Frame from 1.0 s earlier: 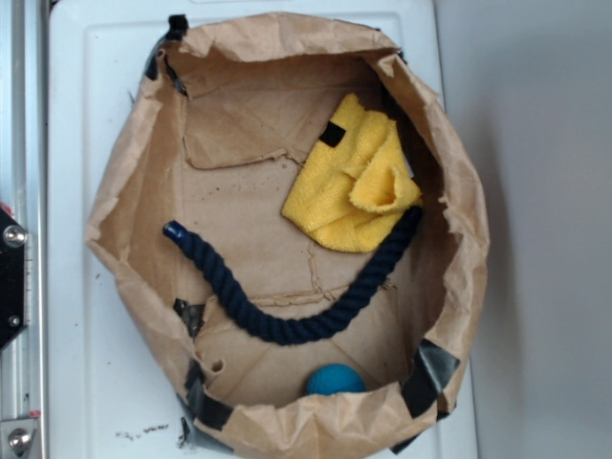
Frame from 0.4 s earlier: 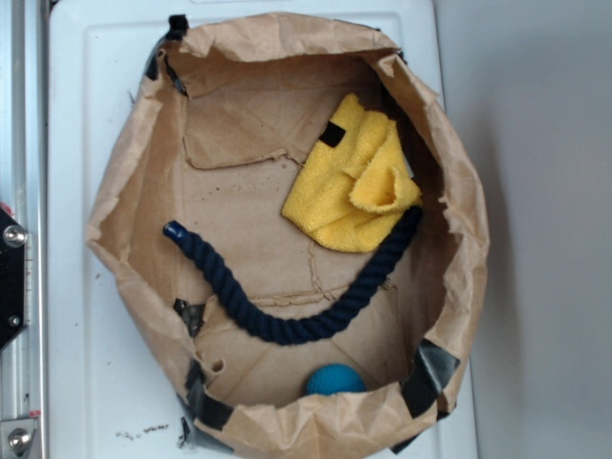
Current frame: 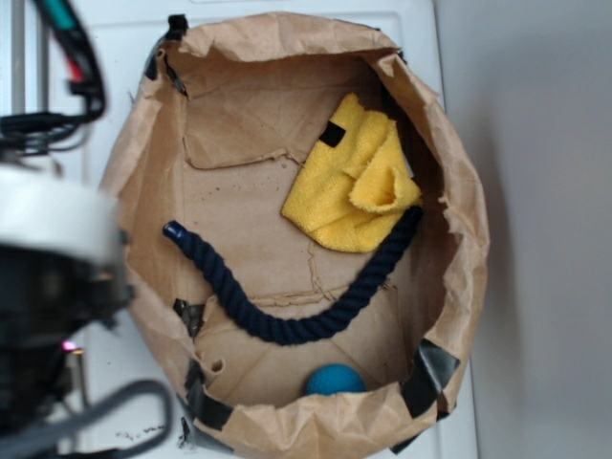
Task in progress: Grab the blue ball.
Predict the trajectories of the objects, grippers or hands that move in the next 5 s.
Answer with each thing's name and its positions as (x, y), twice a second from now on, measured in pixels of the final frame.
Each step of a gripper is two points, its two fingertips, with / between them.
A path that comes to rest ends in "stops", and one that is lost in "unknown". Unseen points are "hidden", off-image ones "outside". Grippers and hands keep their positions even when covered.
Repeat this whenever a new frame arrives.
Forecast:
black robot gripper: outside (234, 253)/(330, 225) (244, 263)/(344, 232) (255, 262)/(359, 229) (263, 210)/(363, 177) (247, 282)/(347, 261) (244, 325)/(339, 320) (274, 375)/(370, 365) (282, 384)/(378, 371) (285, 385)/(380, 376) (290, 390)/(375, 393)

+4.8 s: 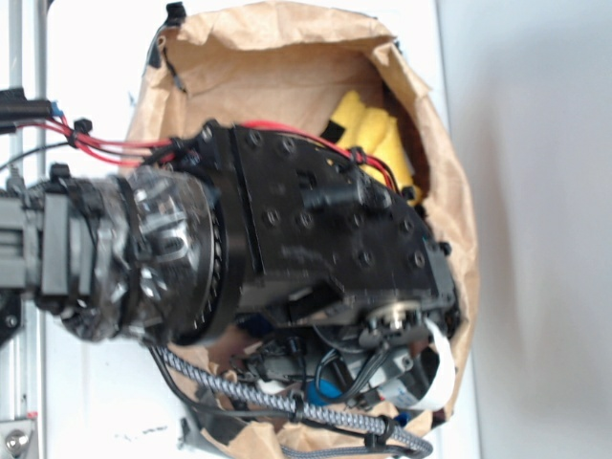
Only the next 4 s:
blue ball: (335, 393) (330, 398) (328, 402) hidden hidden (117, 377) hidden (356, 224) hidden
black robot gripper: (287, 387)/(378, 389) (294, 395)/(372, 400) (302, 395)/(365, 404) (299, 391)/(354, 402) (245, 380)/(270, 403) (121, 346)/(88, 395) (151, 274)/(128, 326) (322, 208)/(309, 262) (381, 206)/(371, 268)

